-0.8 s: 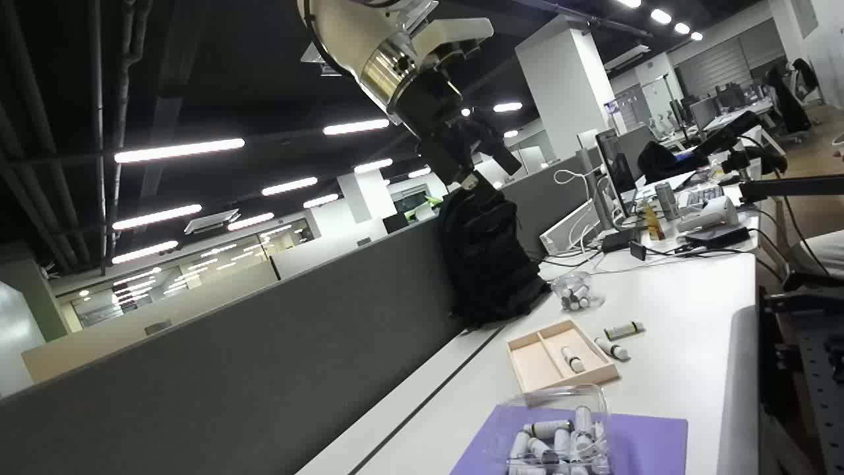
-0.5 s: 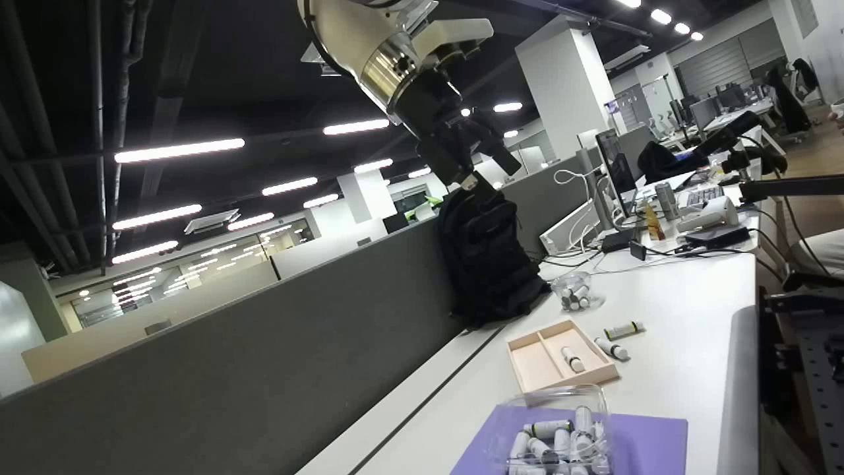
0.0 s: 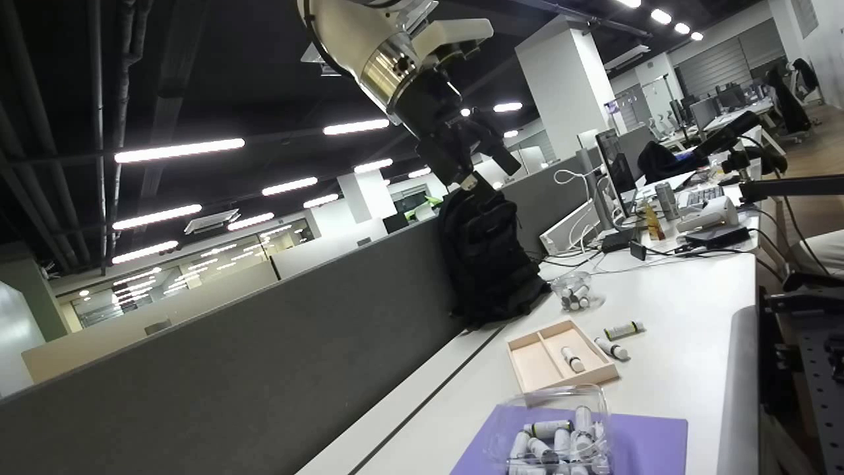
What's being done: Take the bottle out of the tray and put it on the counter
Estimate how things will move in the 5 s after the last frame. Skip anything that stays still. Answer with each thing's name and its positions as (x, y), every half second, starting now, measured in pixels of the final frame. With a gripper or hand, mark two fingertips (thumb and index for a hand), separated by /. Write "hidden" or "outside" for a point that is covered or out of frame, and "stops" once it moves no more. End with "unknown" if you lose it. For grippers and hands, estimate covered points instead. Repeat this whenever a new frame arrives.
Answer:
black two-finger gripper: (472, 187)/(517, 170) (471, 232)/(521, 202) (499, 263)/(547, 233) (529, 293)/(574, 264) (559, 299)/(602, 270) (577, 294)/(619, 267) (572, 310)/(611, 287) (570, 323)/(608, 304) (578, 333)/(616, 315) (563, 342)/(601, 323) (562, 351)/(599, 333)
human hand: outside (835, 142)/(823, 157) (837, 139)/(826, 152) (839, 135)/(829, 147) outside outside outside (826, 142)/(808, 156) (817, 153)/(796, 164) (816, 156)/(795, 167) (817, 160)/(795, 171)

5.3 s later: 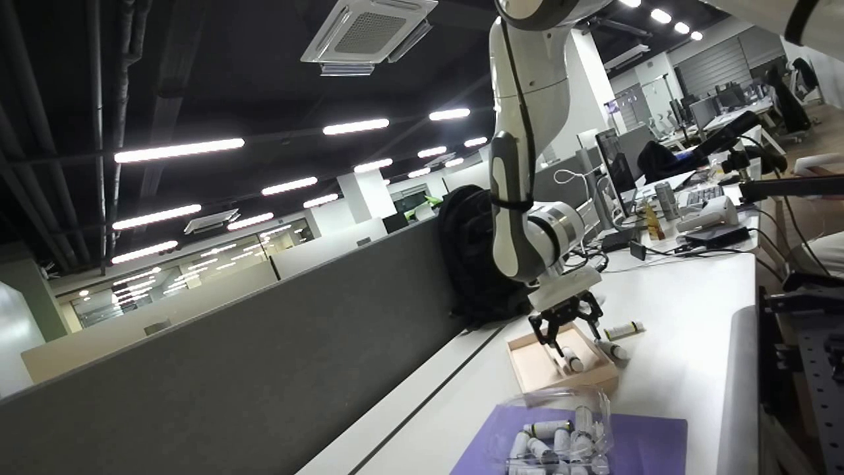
small white bottle with dark band: (572, 359) (577, 354) (575, 356) (565, 359) (556, 362) (558, 354) (565, 342) (571, 330) (586, 338) (604, 351) (621, 364)
black two-finger gripper: (563, 356)/(600, 339) (572, 359)/(586, 347) (569, 360)/(589, 350) (558, 360)/(589, 345) (543, 356)/(579, 339) (546, 350)/(578, 335) (556, 342)/(579, 332) (565, 335)/(581, 328) (577, 343)/(595, 334) (590, 353)/(612, 342) (603, 364)/(629, 351)
human hand: (818, 162)/(795, 173) (814, 162)/(793, 172) (811, 161)/(790, 170) (806, 162)/(785, 172) (803, 165)/(783, 175) (812, 157)/(796, 166) (825, 144)/(815, 153) (839, 131)/(834, 140) outside outside outside

